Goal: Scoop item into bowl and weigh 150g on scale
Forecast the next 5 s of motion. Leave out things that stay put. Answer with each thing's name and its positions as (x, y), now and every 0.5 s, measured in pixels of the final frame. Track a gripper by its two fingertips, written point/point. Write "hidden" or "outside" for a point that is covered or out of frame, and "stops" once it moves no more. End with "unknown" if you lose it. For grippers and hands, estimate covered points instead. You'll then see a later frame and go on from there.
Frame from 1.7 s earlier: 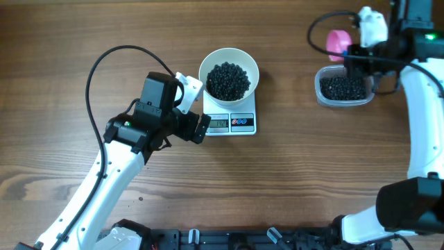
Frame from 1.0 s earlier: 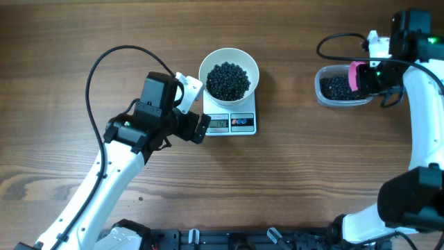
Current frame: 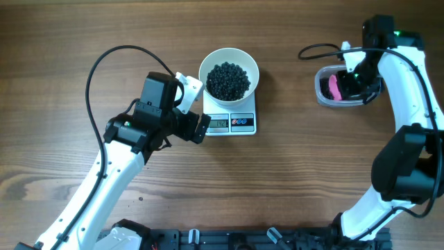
pink scoop with blue handle: (336, 87) (336, 87) (335, 87) (325, 80) (311, 71) (298, 62) (265, 60) (241, 57) (240, 55) stops
robot's right gripper: (343, 97)/(344, 97) (336, 100)/(338, 100) (341, 99)/(342, 99) (353, 97)/(354, 97) (349, 88)/(350, 88) (318, 74)/(319, 74) (272, 71)/(273, 71) (257, 68)/(258, 67) (251, 70)/(252, 69) (255, 66)/(256, 65) (256, 64)/(257, 63)

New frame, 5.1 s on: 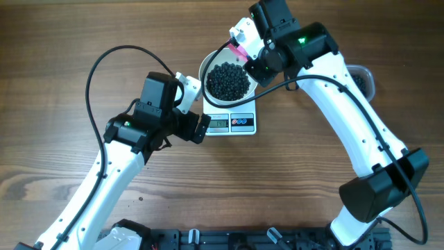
pink scoop with blue handle: (241, 53) (246, 45) (280, 23) (323, 14) (367, 5) (389, 8) (380, 29) (370, 50) (356, 70) (340, 80) (334, 86)
robot's right gripper: (256, 64)/(257, 63) (260, 59)/(261, 58) (294, 42)/(295, 41) (347, 56)/(348, 56) (371, 43)/(372, 43) (404, 15)/(405, 15) (394, 36)/(395, 37) (376, 71)/(377, 71) (362, 83)/(363, 83) (346, 92)/(347, 92) (340, 97)/(341, 97)

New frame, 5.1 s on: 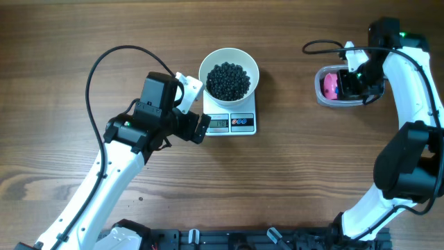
pink scoop with blue handle: (333, 87) (336, 84) (339, 82) (343, 68) (306, 44) (250, 47) (245, 48) (244, 49) (239, 52) (239, 51) (239, 49)
robot's right gripper: (339, 97)/(340, 97) (335, 97)/(336, 97) (349, 93)/(350, 93) (353, 80)/(354, 80) (313, 58)/(314, 58) (266, 61)/(267, 61) (261, 62)/(262, 61) (260, 64)/(261, 63) (254, 66)/(255, 65) (255, 62)/(256, 61) (255, 61)/(256, 60)

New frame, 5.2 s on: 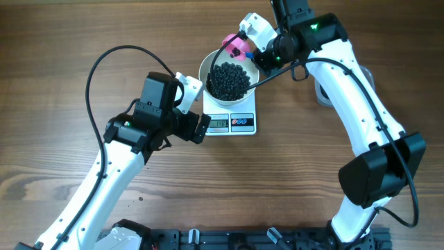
pink scoop with blue handle: (239, 48) (239, 48) (239, 48) (239, 48) (239, 48) (239, 49) (239, 49) (240, 46) (264, 29) (287, 14) (278, 18)
robot's right gripper: (255, 61)/(256, 60) (255, 61)/(256, 60) (255, 61)/(256, 60) (255, 61)/(256, 60) (257, 60)/(258, 59) (255, 61)/(256, 60) (255, 61)/(256, 60) (254, 61)/(255, 60) (279, 46)/(280, 45) (304, 32)/(305, 32) (295, 35)/(296, 34)

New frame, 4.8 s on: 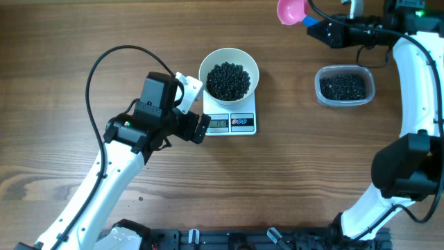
pink scoop with blue handle: (296, 11) (251, 29) (240, 46) (237, 57) (236, 61) (235, 63) (233, 65) (233, 66) (231, 67) (230, 65) (237, 55)
robot's right gripper: (308, 31)/(308, 31) (264, 46)/(265, 45) (252, 64)/(253, 63) (252, 68)/(253, 68) (251, 72)/(252, 71) (249, 74)/(250, 73) (248, 76)/(249, 75) (248, 77)/(248, 76) (246, 78)/(247, 77) (247, 74)/(248, 73) (253, 66)/(254, 66)

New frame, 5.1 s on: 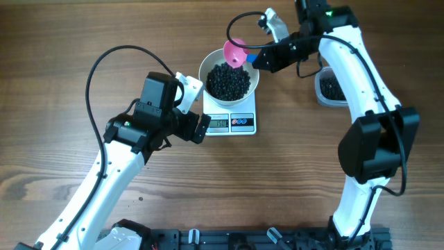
pink scoop with blue handle: (238, 53) (246, 45) (258, 35) (297, 30) (358, 44) (379, 57) hidden (354, 38) (336, 22) (366, 31) (385, 62)
robot's right gripper: (255, 64)/(256, 64) (261, 58)/(262, 58) (276, 49)/(277, 48) (311, 41)/(312, 41) (369, 65)/(370, 65) (381, 72)/(382, 71) (379, 74)/(381, 74) (359, 59)/(360, 59) (332, 39)/(333, 39) (372, 46)/(372, 47) (387, 70)/(388, 71)

